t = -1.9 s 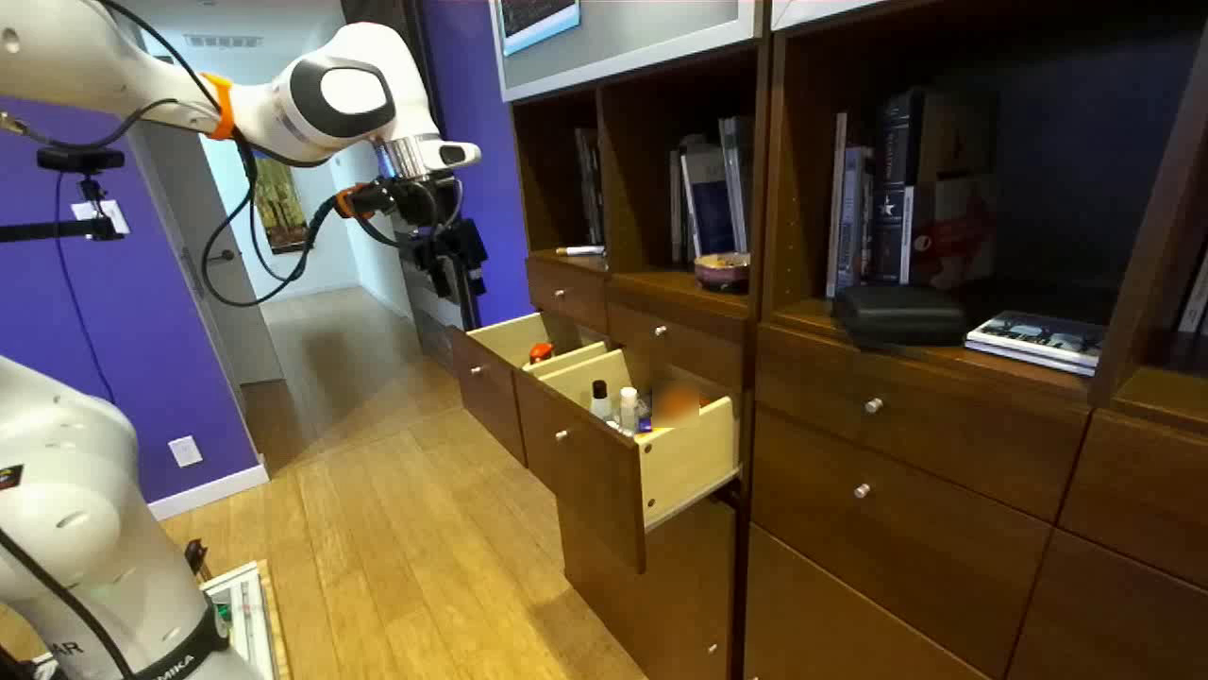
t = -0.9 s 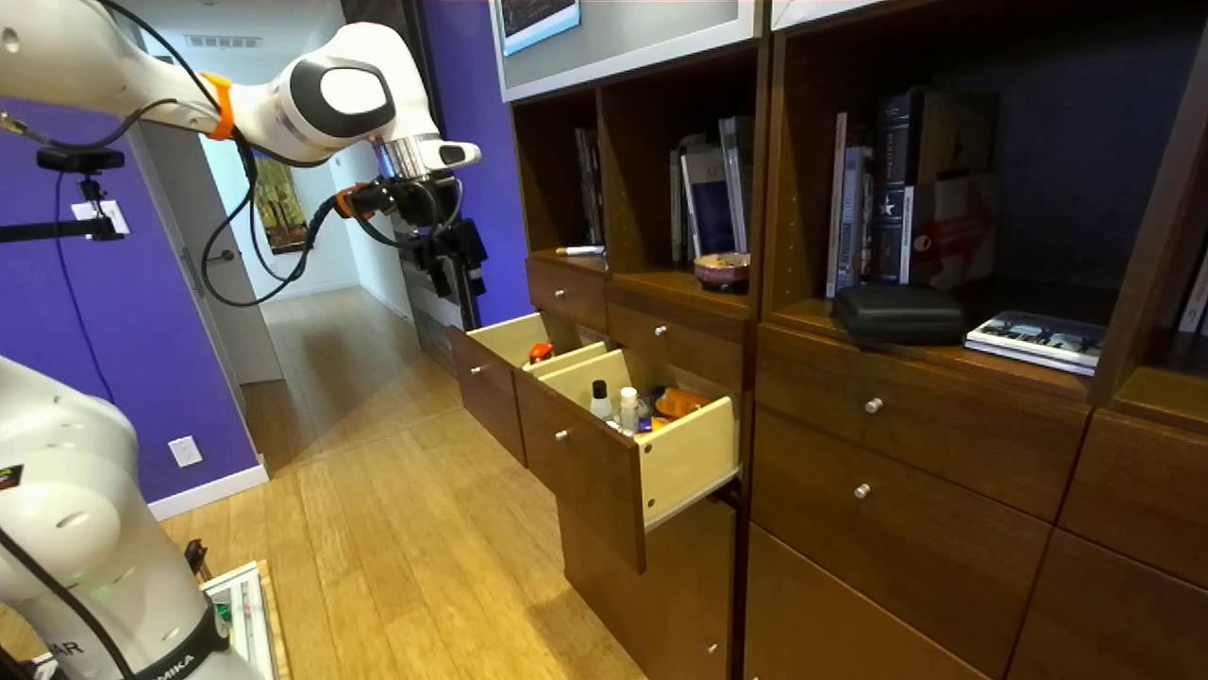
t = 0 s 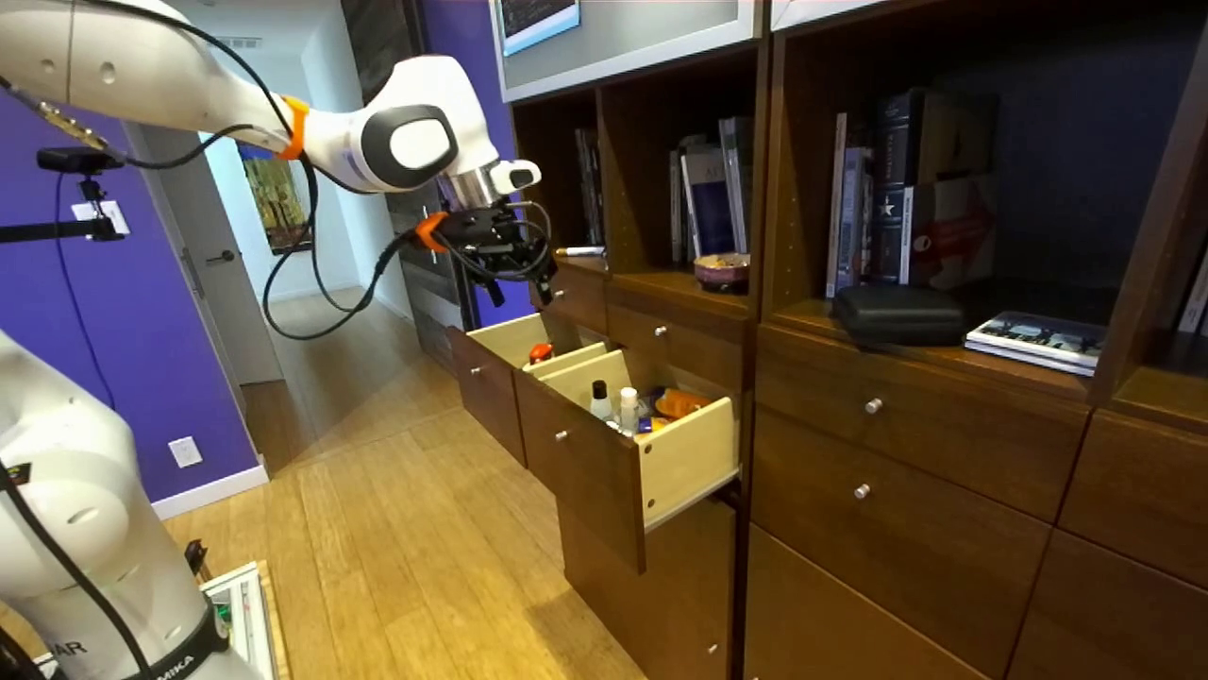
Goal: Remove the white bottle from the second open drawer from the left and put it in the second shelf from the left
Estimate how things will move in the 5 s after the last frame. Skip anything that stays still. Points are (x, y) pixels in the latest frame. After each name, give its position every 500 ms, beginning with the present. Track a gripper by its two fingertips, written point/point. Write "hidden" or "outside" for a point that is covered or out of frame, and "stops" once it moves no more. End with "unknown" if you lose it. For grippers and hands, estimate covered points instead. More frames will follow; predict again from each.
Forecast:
gripper: (548, 302)/(504, 304) (567, 334)/(519, 334) (579, 350)/(530, 350) (581, 355)/(531, 354) (600, 360)/(550, 362) (609, 372)/(560, 376) (617, 376)/(570, 384) (624, 380)/(579, 389) (622, 381)/(579, 390) (615, 388)/(580, 395) (604, 392)/(589, 395)

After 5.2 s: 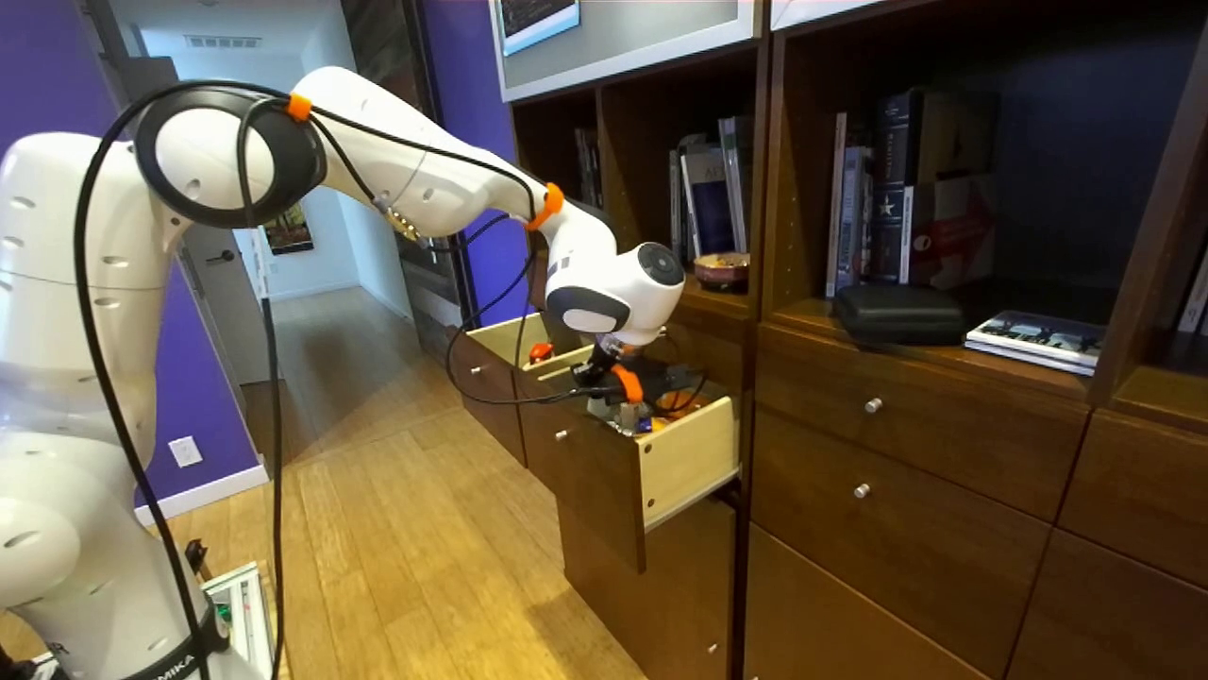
translucent white-blue bottle with black cap: (600, 419) (595, 395) (586, 352) (578, 303) (582, 263) (606, 230) (632, 227) (660, 238) (671, 242) stops
gripper: (603, 392)/(589, 395) (600, 376)/(586, 378) (594, 321)/(579, 322) (588, 274)/(572, 273) (588, 226)/(571, 224) (611, 187)/(595, 185) (645, 187)/(630, 187) (668, 202)/(653, 201) (680, 206)/(663, 205) (692, 200)/(652, 199) (695, 205)/(651, 203)

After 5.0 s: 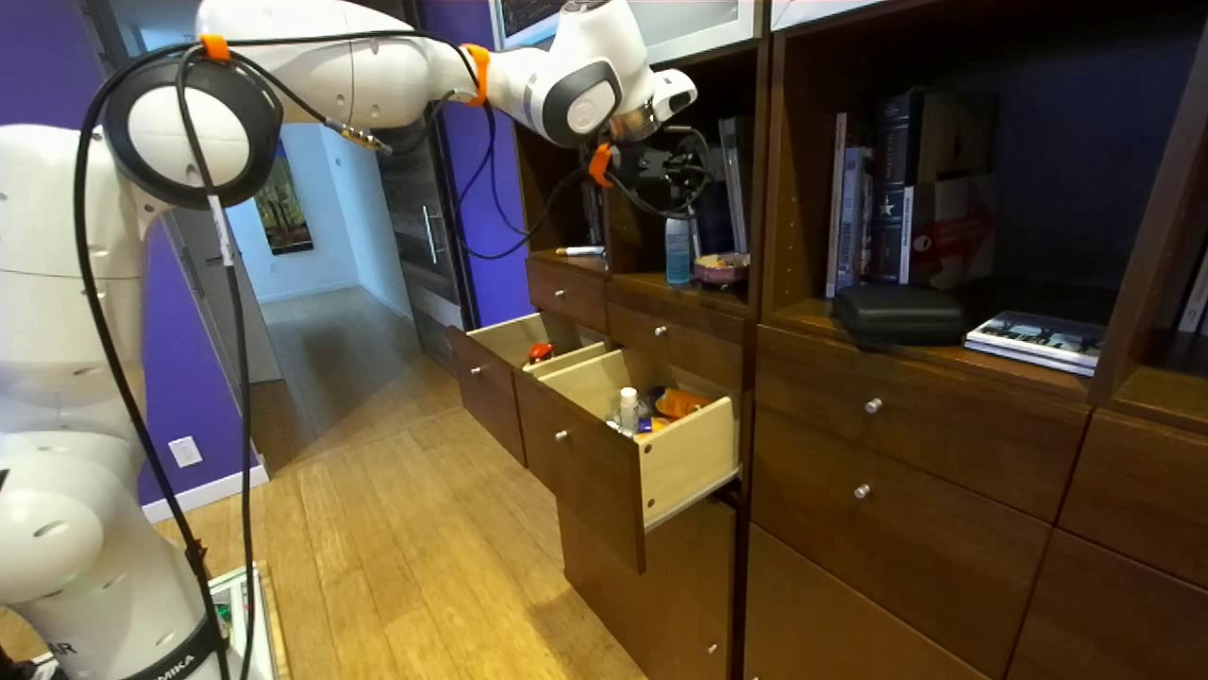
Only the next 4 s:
gripper: (695, 205)/(651, 203) (688, 231)/(645, 226) (675, 258)/(648, 252) (670, 269)/(667, 268) (679, 269)/(679, 269) (678, 271)/(678, 271) (652, 282)/(649, 281) (611, 273)/(584, 268) (559, 274)/(514, 271)

